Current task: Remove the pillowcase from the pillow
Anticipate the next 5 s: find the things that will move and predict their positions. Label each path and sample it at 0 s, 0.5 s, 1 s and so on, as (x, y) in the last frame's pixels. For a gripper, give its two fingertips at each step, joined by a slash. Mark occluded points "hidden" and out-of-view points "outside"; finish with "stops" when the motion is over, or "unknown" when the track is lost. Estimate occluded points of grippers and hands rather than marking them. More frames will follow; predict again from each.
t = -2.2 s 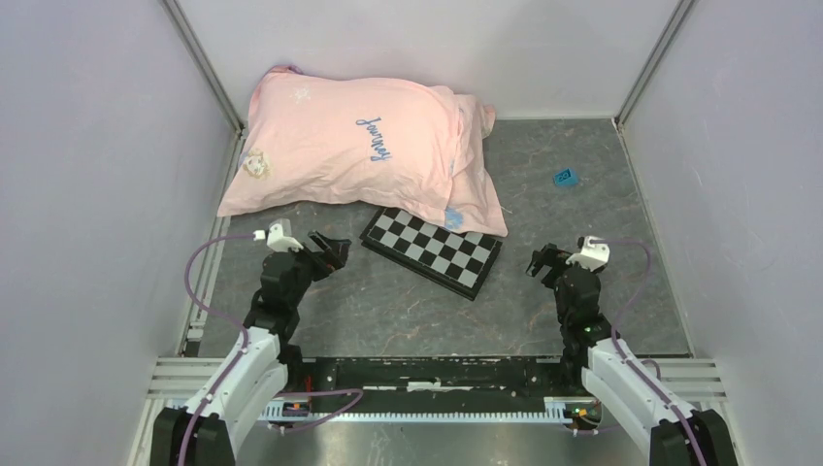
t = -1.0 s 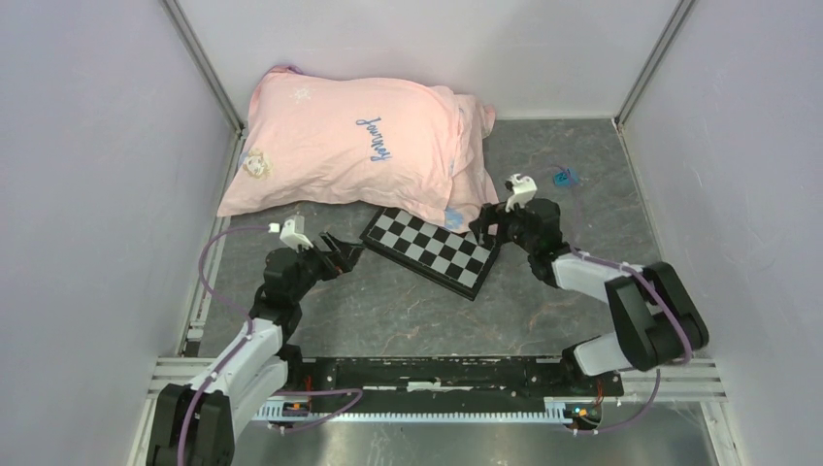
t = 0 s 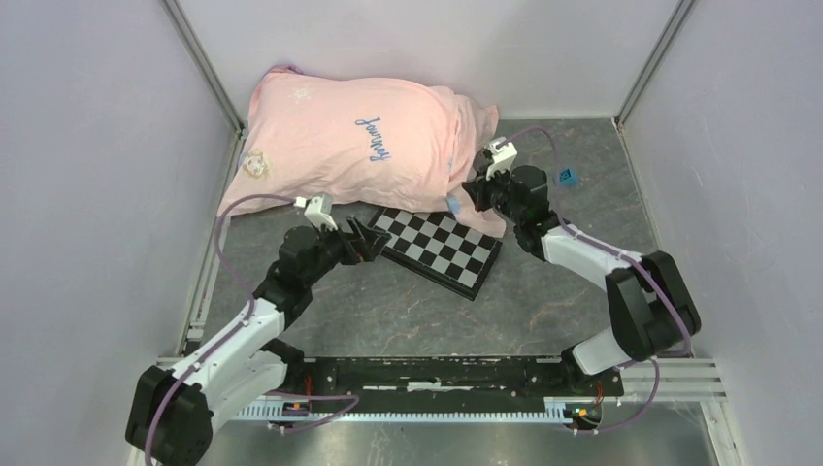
pink pillowcase: (366, 147) (367, 152) (368, 157) (368, 157) (368, 157) (368, 157) (368, 157) (368, 157) (368, 157) (370, 162) (374, 169)
black-and-white checkerboard: (431, 250) (431, 255) (431, 260) (431, 260) (431, 260) (431, 260) (431, 260) (431, 260) (431, 260) (431, 264) (431, 268)
robot's left gripper: (365, 236)/(389, 235) (375, 216)/(405, 217) (422, 212)/(454, 224) (402, 198)/(422, 204) (397, 193)/(419, 198) (420, 181)/(453, 192) (420, 176)/(452, 186) (418, 178)/(427, 181) (412, 178)/(419, 180) (414, 182)/(421, 183) (408, 188)/(408, 188)
robot's right gripper: (463, 183)/(463, 183) (454, 235)/(454, 235) (463, 251)/(463, 251) (461, 250)/(461, 250) (453, 243)/(471, 234) (468, 190)/(476, 188) (474, 200)/(474, 200) (458, 209)/(479, 204) (439, 188)/(462, 182) (445, 190)/(445, 190) (463, 209)/(463, 209)

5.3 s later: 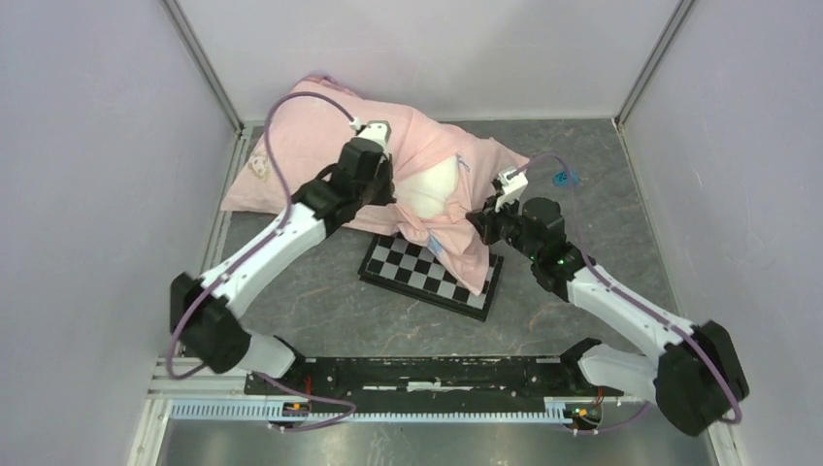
pink pillowcase: (375, 173) (382, 205) (385, 211) (386, 211) (386, 211) (386, 211) (388, 208) (387, 207) (387, 206) (392, 198) (396, 189)
white pillow: (366, 162) (372, 193) (376, 199) (377, 200) (377, 200) (377, 200) (378, 197) (377, 196) (377, 192) (376, 183) (374, 178)
robot's left gripper: (392, 187)/(392, 187) (380, 216)/(380, 216) (385, 244)/(390, 245) (428, 230)/(453, 245) (435, 245)/(471, 263) (442, 251)/(442, 251) (440, 234)/(440, 234) (435, 231)/(435, 231) (436, 231)/(436, 231) (440, 209)/(440, 209) (438, 198)/(438, 198)
robot's right gripper: (469, 213)/(469, 213) (471, 264)/(471, 264) (473, 280)/(473, 280) (476, 277)/(476, 277) (477, 277)/(477, 277) (476, 282)/(476, 282) (475, 274)/(475, 274) (457, 285)/(463, 278) (443, 302)/(460, 279) (452, 323)/(471, 299) (459, 290)/(459, 290)

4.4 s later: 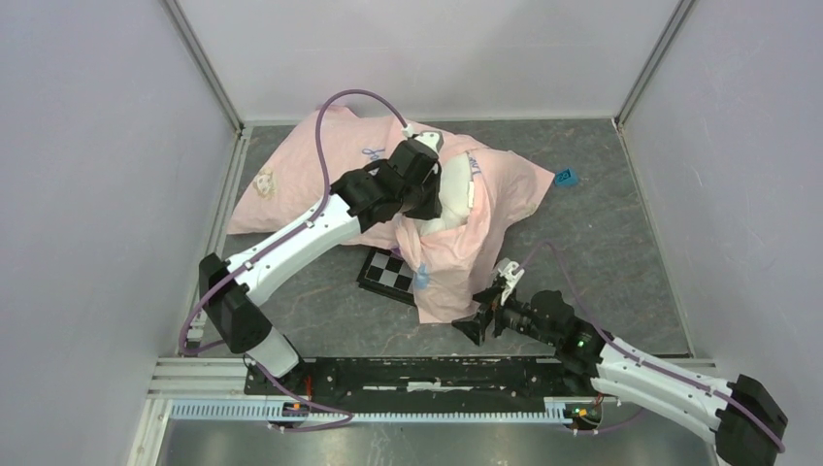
pink pillowcase: (391, 200) (395, 191) (399, 183) (391, 195) (382, 208) (373, 221) (369, 221) (365, 221) stops
white pillow: (377, 184) (375, 179) (373, 175) (366, 186) (358, 198) (350, 209) (350, 212) (350, 214) (351, 214) (355, 212) (360, 210)
robot's left gripper: (440, 209)/(440, 209) (439, 201)/(439, 201) (415, 174)/(415, 174) (395, 184)/(395, 184) (387, 200)/(387, 200) (384, 234)/(384, 234) (390, 250)/(390, 250) (390, 251)/(390, 251) (388, 251)/(388, 251) (374, 247)/(374, 247) (370, 247)/(370, 247)
robot's right gripper: (452, 323)/(471, 298) (459, 290)/(459, 290) (467, 282)/(467, 282) (480, 258)/(480, 258) (482, 248)/(488, 246) (470, 257)/(492, 237) (434, 250)/(458, 227) (439, 232)/(469, 212) (432, 225)/(448, 215) (480, 228)/(480, 228) (501, 240)/(501, 240)

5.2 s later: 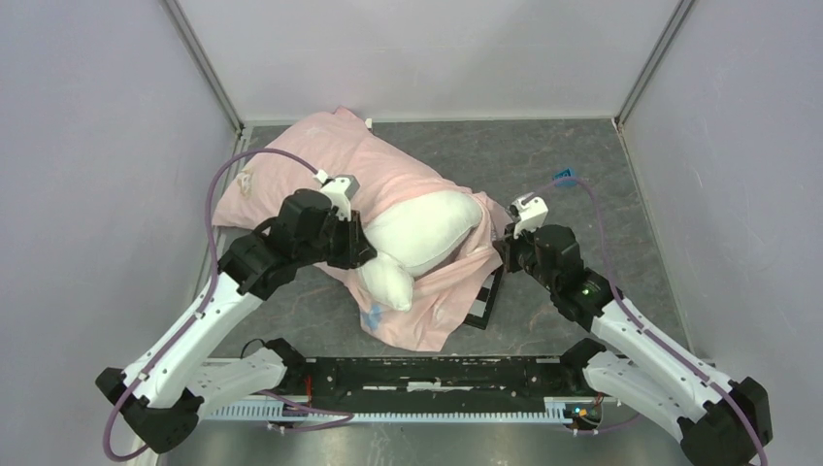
pink pillowcase: (361, 220) (361, 219) (361, 219) (361, 219) (361, 219) (366, 220) (356, 221) (345, 222) (338, 224) stops
white pillow: (360, 211) (363, 214) (363, 214) (363, 214) (363, 214) (364, 214) (364, 218) (364, 222) (365, 225) (370, 225) (380, 242)
robot's left gripper: (370, 251)/(376, 252) (404, 232)/(432, 253) (462, 236)/(485, 270) (449, 230)/(470, 261) (444, 243)/(445, 245) (430, 235)/(430, 235) (408, 232)/(408, 232) (391, 241)/(391, 241) (402, 220)/(402, 220) (420, 223)/(420, 223) (418, 219)/(447, 229)
robot's right gripper: (495, 241)/(495, 241) (485, 237)/(485, 237) (501, 255)/(501, 255) (506, 256)/(506, 256) (504, 259)/(504, 259) (500, 237)/(500, 237) (498, 198)/(498, 198) (480, 193)/(480, 193) (444, 231)/(452, 226) (477, 230)/(507, 216) (467, 262)/(483, 261)

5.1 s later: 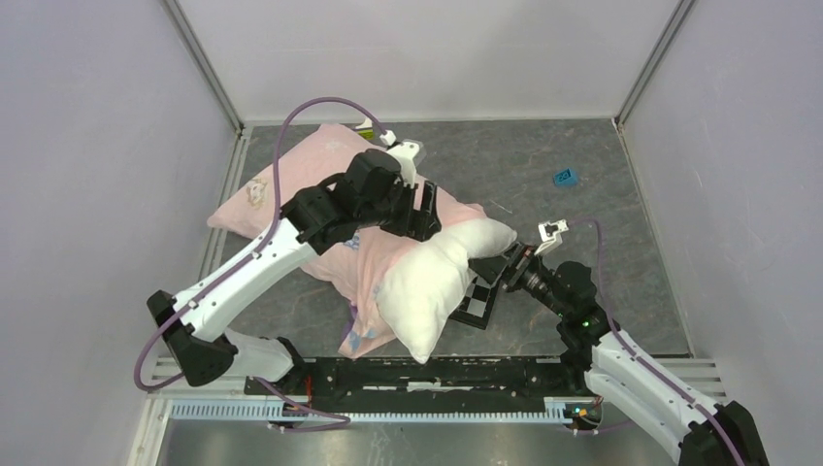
pink pillowcase: (339, 227) (343, 226) (347, 224) (357, 222) (378, 218) (388, 217) (392, 219) (396, 221) (395, 226) stops
white pillow: (382, 246) (383, 246) (384, 246) (396, 239) (424, 223) (440, 217) (454, 217) (468, 216) (459, 231) (449, 246) (444, 248)
robot's left gripper: (410, 217)/(440, 227) (339, 190)/(374, 192) (319, 185)/(355, 184) (274, 181)/(311, 170) (255, 185)/(283, 163) (289, 211)/(305, 191) (280, 193)/(280, 193) (263, 203)/(263, 203) (256, 208)/(256, 208) (242, 177)/(259, 146) (281, 166)/(303, 143)
robot's right gripper: (466, 261)/(481, 262) (482, 267)/(493, 266) (456, 286)/(469, 287) (461, 265)/(461, 265) (509, 199)/(509, 199) (512, 226)/(512, 226) (526, 227)/(526, 227) (578, 211)/(578, 211) (581, 212)/(581, 212) (515, 252)/(550, 230) (495, 266)/(524, 242)

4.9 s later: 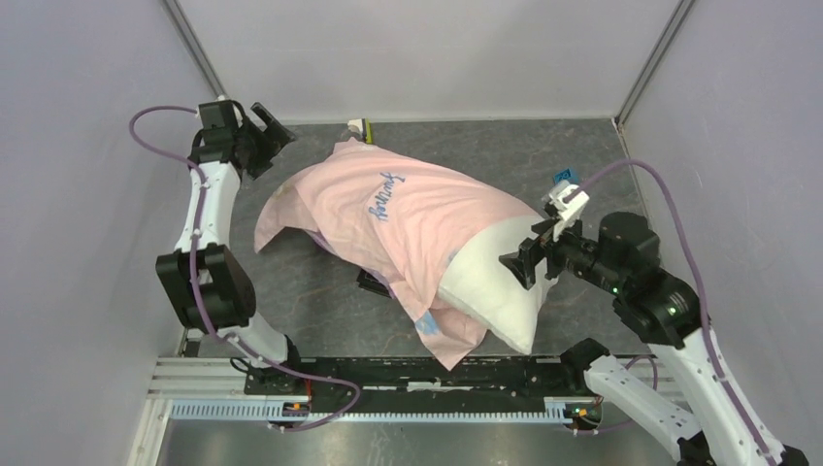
pink pillowcase: (395, 228) (388, 228) (382, 229) (376, 231) (374, 232) (374, 232) (374, 232) (370, 229) (362, 222) stops
white pillow: (445, 247) (442, 249) (428, 262) (411, 279) (406, 283) (406, 283) (406, 283) (410, 285) (415, 287) (424, 277) (431, 259)
robot's left gripper: (274, 162)/(296, 138) (297, 157)/(321, 135) (331, 148)/(361, 133) (332, 145)/(366, 136) (328, 160)/(340, 159) (316, 153)/(339, 151) (315, 181)/(352, 175) (340, 168)/(340, 168) (307, 133)/(307, 133) (284, 150)/(284, 150) (284, 127)/(301, 114)
robot's right gripper: (500, 255)/(530, 227) (490, 262)/(517, 241) (430, 326)/(431, 322) (418, 347)/(418, 347) (414, 352)/(414, 352) (414, 353)/(414, 353) (414, 354)/(414, 354) (413, 356)/(413, 356) (416, 365)/(416, 365) (438, 367)/(445, 337) (472, 277)/(508, 245)

